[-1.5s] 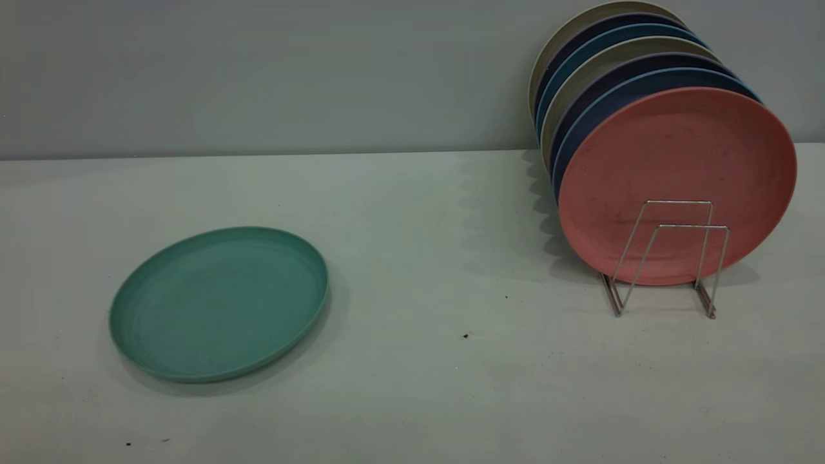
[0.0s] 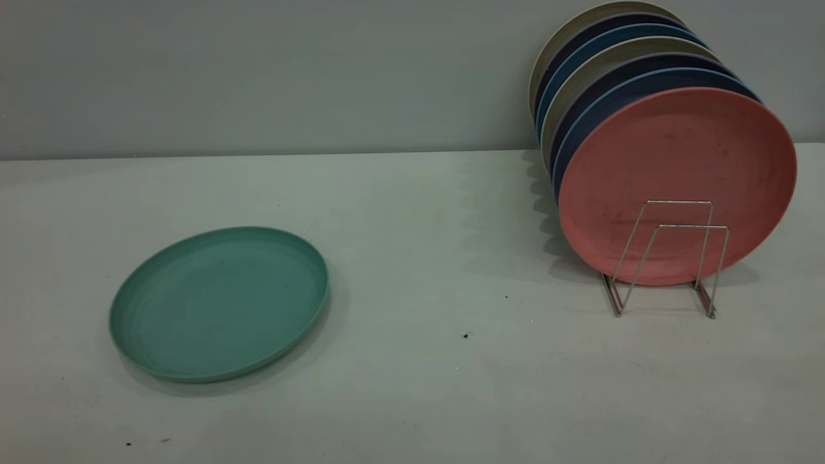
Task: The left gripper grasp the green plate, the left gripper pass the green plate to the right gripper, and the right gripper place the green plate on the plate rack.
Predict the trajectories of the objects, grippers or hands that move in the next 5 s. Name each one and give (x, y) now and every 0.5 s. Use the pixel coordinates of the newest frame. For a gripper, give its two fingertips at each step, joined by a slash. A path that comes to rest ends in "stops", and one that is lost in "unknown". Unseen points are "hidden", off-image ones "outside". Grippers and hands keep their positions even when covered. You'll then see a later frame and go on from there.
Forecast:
green plate: (219, 304) (219, 304) (219, 304) (219, 304) (219, 304) (219, 304) (219, 304) (219, 304) (222, 305) (241, 231) (301, 208)
robot's left gripper: outside outside outside outside (83, 283)/(131, 262) (72, 306)/(106, 273) (86, 360)/(120, 328) (125, 363)/(149, 338) (133, 348)/(134, 347) (138, 240)/(139, 239) (207, 205)/(208, 205)
robot's right gripper: outside outside outside outside outside outside outside outside outside (765, 137)/(796, 149) (666, 173)/(694, 184)

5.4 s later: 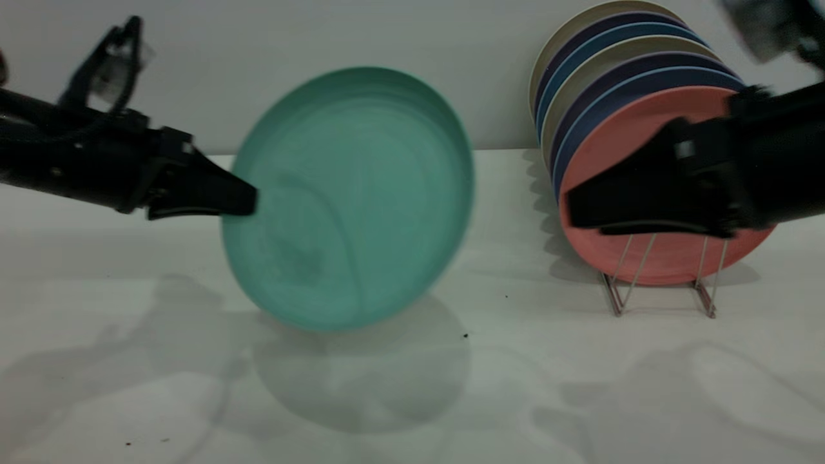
green plate: (348, 198) (394, 207) (427, 211) (442, 208) (456, 206) (474, 214) (489, 230) (497, 245) (553, 255) (672, 189) (741, 119)
robot's left gripper: (249, 201)/(249, 200) (313, 215)/(314, 215) (315, 210)/(315, 210) (323, 205)/(324, 204) (337, 212)/(338, 210) (334, 215)/(336, 212) (315, 243)/(344, 213) (240, 316)/(276, 307) (97, 308)/(146, 316) (63, 307)/(116, 318) (63, 307)/(116, 318)
robot's right gripper: (579, 207)/(603, 215) (531, 230)/(556, 235) (526, 199)/(551, 206) (532, 201)/(547, 205) (533, 201)/(543, 204) (537, 201)/(544, 204) (550, 217)/(558, 219) (557, 221)/(565, 222) (599, 237)/(606, 232) (697, 150)/(699, 140) (794, 44)/(793, 33)

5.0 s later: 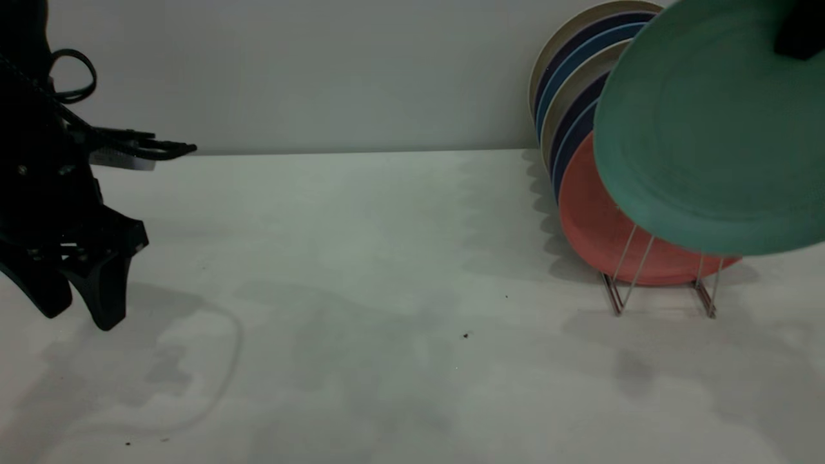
green plate: (741, 119) (723, 91) (713, 107) (716, 103) (712, 95) (707, 105) (703, 122) (699, 150) (694, 180) (690, 209) (690, 209)
robot's left gripper: (63, 307)/(116, 318) (63, 307)/(116, 318) (61, 305)/(113, 317) (60, 303)/(111, 316) (61, 301)/(113, 313) (61, 300)/(113, 313) (61, 300)/(113, 313) (64, 298)/(115, 311) (65, 297)/(117, 310) (54, 285)/(109, 297) outside/(30, 151)
robot's right gripper: (794, 44)/(793, 33) (766, 16)/(764, 6) (744, 37)/(743, 27) (747, 36)/(745, 25) (743, 25)/(742, 14) (736, 42)/(735, 31) (727, 64)/(726, 54) (725, 82)/(723, 68) (730, 95)/(729, 73) (720, 77)/(747, 59) (799, 68)/outside

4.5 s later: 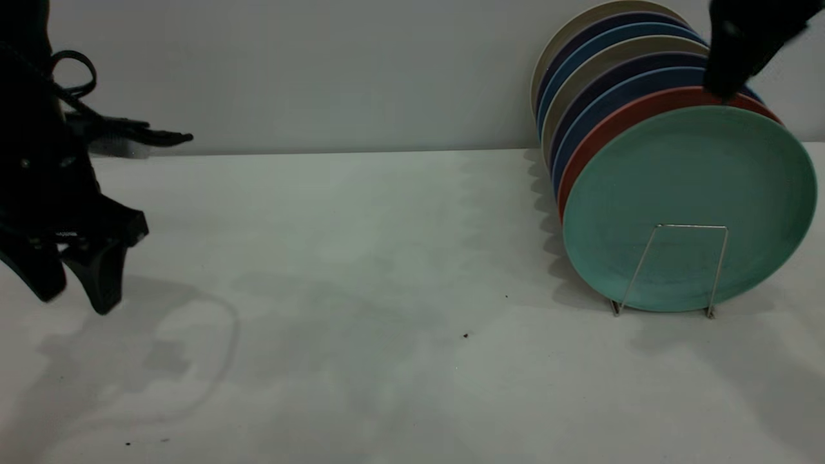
robot's left gripper: (56, 288)/(111, 299) outside/(32, 156) outside outside outside outside outside outside outside outside outside
robot's right gripper: (720, 81)/(745, 62) (793, 69)/outside outside outside outside outside outside outside outside outside outside

